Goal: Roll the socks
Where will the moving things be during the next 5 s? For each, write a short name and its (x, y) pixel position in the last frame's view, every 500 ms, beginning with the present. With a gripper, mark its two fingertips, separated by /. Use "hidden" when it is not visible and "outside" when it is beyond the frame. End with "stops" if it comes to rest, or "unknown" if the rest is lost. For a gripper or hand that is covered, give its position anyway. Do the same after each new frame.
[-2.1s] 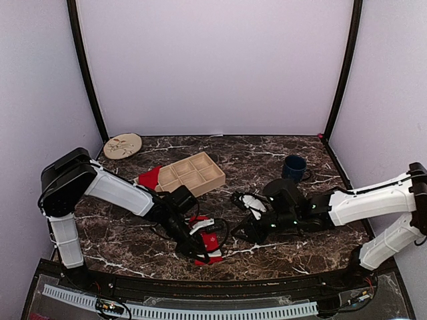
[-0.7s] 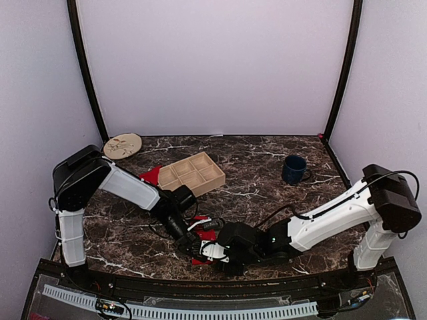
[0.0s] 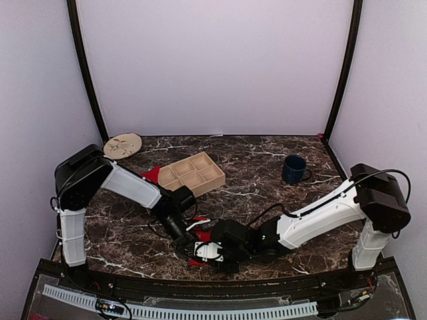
red Christmas sock: (203, 241) (203, 240) (207, 237) (209, 234) (203, 236) (204, 246) (203, 244) (204, 243) (204, 244) stops
robot's left gripper: (203, 261)/(203, 262) (203, 259)/(203, 260) (205, 247)/(206, 251) (197, 232)/(201, 237) (185, 225)/(190, 232) (183, 228)/(187, 236) (185, 226)/(188, 235) (192, 241)/(194, 250) (196, 251)/(197, 261) (198, 251)/(198, 261) (199, 254)/(199, 262)
robot's right gripper: (209, 262)/(210, 253) (210, 259)/(210, 257) (213, 256)/(213, 255) (215, 253)/(216, 252) (208, 251)/(208, 250) (211, 264)/(212, 263) (209, 257)/(210, 257) stops

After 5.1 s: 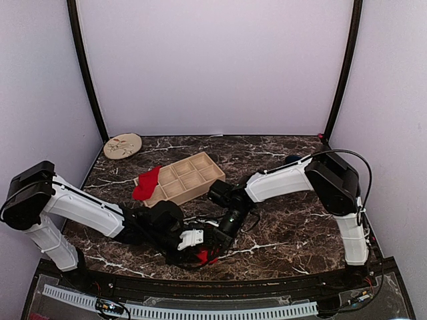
robot's right gripper: (209, 259)/(210, 258) (211, 260)/(214, 258) (219, 252)/(223, 250) (232, 238)/(237, 233) (221, 254)/(225, 243) (208, 270)/(211, 258) (211, 254)/(214, 239) (210, 259)/(211, 244) (208, 263)/(209, 249) (207, 256)/(208, 254) (207, 256)/(207, 255)

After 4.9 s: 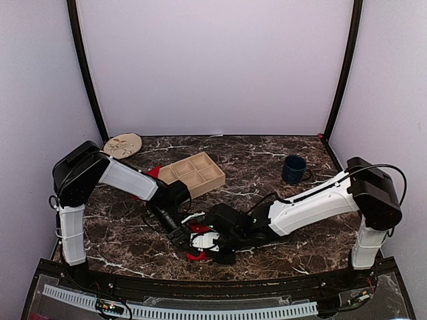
red Christmas sock: (199, 242) (199, 240) (202, 242) (203, 246) (204, 251) (205, 254) (205, 250) (205, 249) (205, 249) (205, 249) (209, 248)
robot's left gripper: (198, 254)/(198, 255) (195, 239)/(197, 244) (183, 226)/(188, 232) (178, 221)/(183, 228) (183, 234)/(186, 243) (187, 243)/(189, 253) (189, 245)/(190, 256) (196, 253)/(196, 265) (196, 254)/(196, 265) (199, 256)/(199, 264) (202, 258)/(202, 260)
robot's right gripper: (207, 255)/(207, 254) (207, 255)/(208, 254) (210, 256)/(210, 255) (209, 258)/(209, 257) (212, 264)/(212, 263) (212, 265)/(212, 264) (210, 259)/(210, 259) (209, 259)/(210, 259) (209, 259)/(209, 259) (209, 259)/(209, 259) (211, 260)/(212, 257)

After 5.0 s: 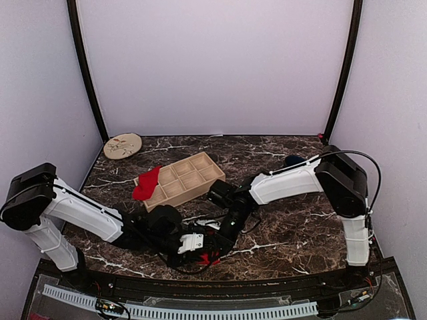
red Christmas sock: (209, 248) (211, 245) (214, 243) (218, 240) (221, 239) (219, 241) (217, 243) (215, 243) (214, 243) (214, 242) (218, 243)
robot's left gripper: (202, 258)/(202, 260) (202, 257)/(202, 259) (205, 253)/(205, 255) (211, 246)/(211, 248) (213, 250)/(213, 251) (210, 254)/(210, 254) (210, 253)/(210, 254) (210, 254)/(210, 254) (210, 254)/(210, 254) (210, 253)/(209, 255) (208, 244)/(209, 248)
robot's right gripper: (211, 260)/(213, 256) (223, 252)/(227, 247) (239, 198)/(257, 187) (238, 224)/(252, 212) (236, 251)/(243, 236) (224, 252)/(230, 236) (222, 258)/(226, 241) (217, 266)/(219, 253) (217, 261)/(219, 253) (219, 255)/(219, 255) (220, 252)/(220, 252)

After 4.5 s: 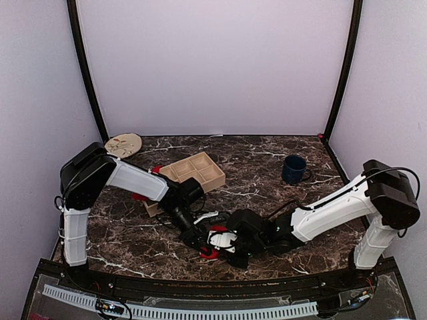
red Christmas sock: (213, 242) (218, 243) (222, 243) (226, 244) (228, 245) (230, 246) (230, 247) (231, 248) (235, 251) stops
robot's left gripper: (210, 252)/(209, 254) (208, 243)/(209, 247) (205, 235)/(207, 240) (209, 227)/(211, 234) (212, 240)/(213, 251) (217, 243)/(216, 255) (222, 246)/(219, 258) (223, 251)/(220, 262) (226, 257)/(225, 261) stops
robot's right gripper: (219, 255)/(219, 254) (220, 252)/(220, 252) (224, 253)/(225, 253) (229, 254)/(229, 253) (231, 254)/(231, 254) (231, 256)/(232, 256) (231, 258)/(231, 258) (232, 257)/(232, 257) (234, 259)/(235, 259) (237, 255)/(239, 254) (248, 245)/(251, 244)

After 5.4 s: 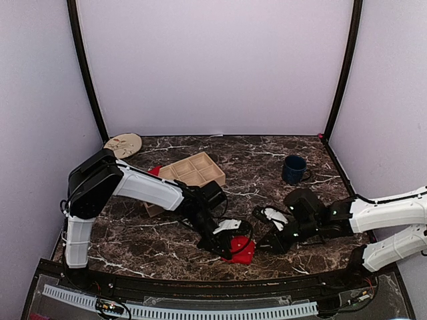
red Christmas sock: (240, 249) (237, 249) (234, 249) (232, 249) (234, 248) (238, 247) (242, 249) (246, 251) (246, 253) stops
robot's left gripper: (230, 256)/(229, 258) (229, 256)/(228, 257) (229, 255)/(228, 257) (228, 255)/(227, 256) (227, 252)/(226, 255) (220, 240)/(220, 244) (217, 233)/(218, 240) (231, 238)/(230, 250) (238, 245)/(235, 258) (239, 252)/(235, 262) (237, 259)/(236, 261)
robot's right gripper: (256, 247)/(260, 242) (244, 256)/(248, 249) (236, 260)/(242, 249) (239, 260)/(241, 255) (238, 259)/(239, 258) (241, 258)/(242, 257) (245, 258)/(246, 257) (248, 260)/(249, 260) (249, 262)/(249, 262) stops

